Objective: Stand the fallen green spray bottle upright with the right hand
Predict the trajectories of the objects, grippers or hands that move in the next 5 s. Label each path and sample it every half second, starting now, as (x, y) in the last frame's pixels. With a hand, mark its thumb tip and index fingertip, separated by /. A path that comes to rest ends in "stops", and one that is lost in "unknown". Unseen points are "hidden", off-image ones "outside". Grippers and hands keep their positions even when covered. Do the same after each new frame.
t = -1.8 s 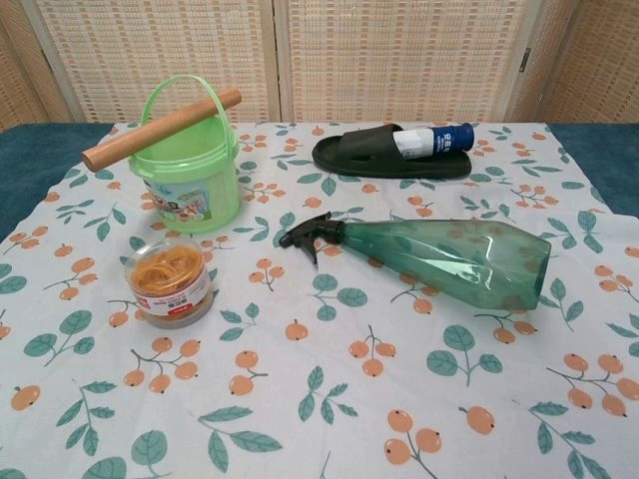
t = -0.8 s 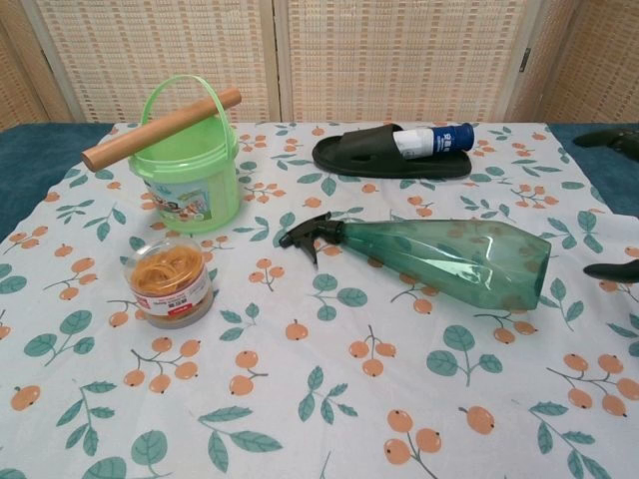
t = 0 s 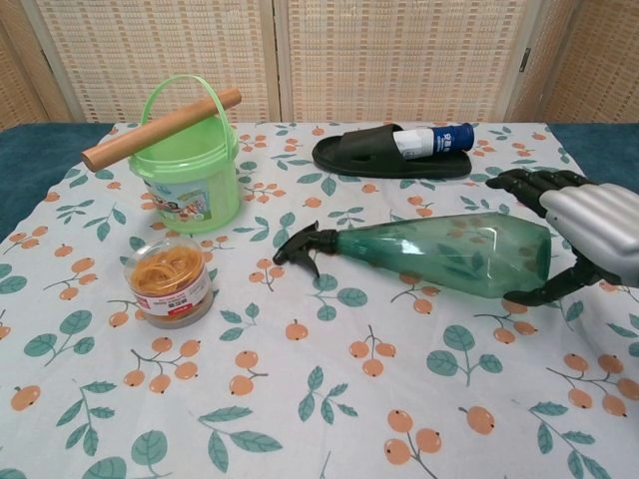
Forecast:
green spray bottle: (441, 252) (442, 234) (437, 229) (436, 229) (436, 230) (436, 230) (436, 230) (440, 235) (445, 242) (448, 247) (447, 237)
five-fingered robot hand: (504, 295)/(487, 183) (530, 256)/(509, 151) (533, 238)/(509, 140) (504, 223)/(472, 114) (416, 249)/(383, 146) (362, 269)/(333, 178) (349, 270)/(335, 212) (346, 268)/(348, 239) (345, 269)/(351, 245) (343, 264)/(352, 240) (338, 240)/(351, 214)

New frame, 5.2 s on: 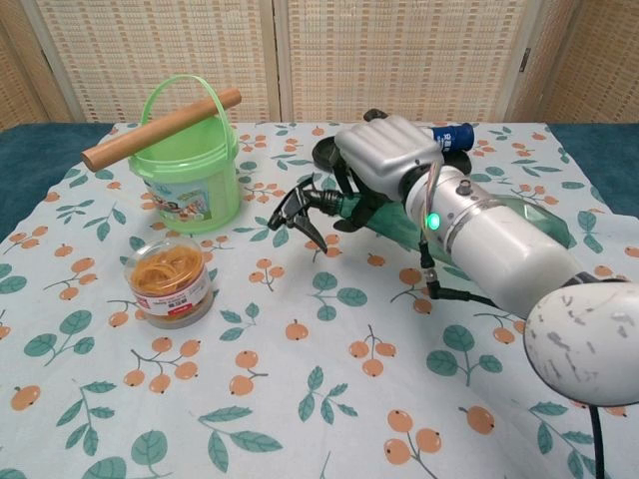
green spray bottle: (446, 229) (440, 190) (442, 161) (442, 169) (445, 185) (455, 188) stops
five-fingered robot hand: (335, 226)/(349, 200) (350, 143)/(375, 114) (397, 83)/(416, 57) (420, 80)/(431, 61) (429, 99)/(433, 81) (444, 115)/(450, 79) (445, 138)/(453, 91) (424, 185)/(441, 67) (426, 209)/(428, 84) (473, 186)/(486, 59) (551, 189)/(549, 42)

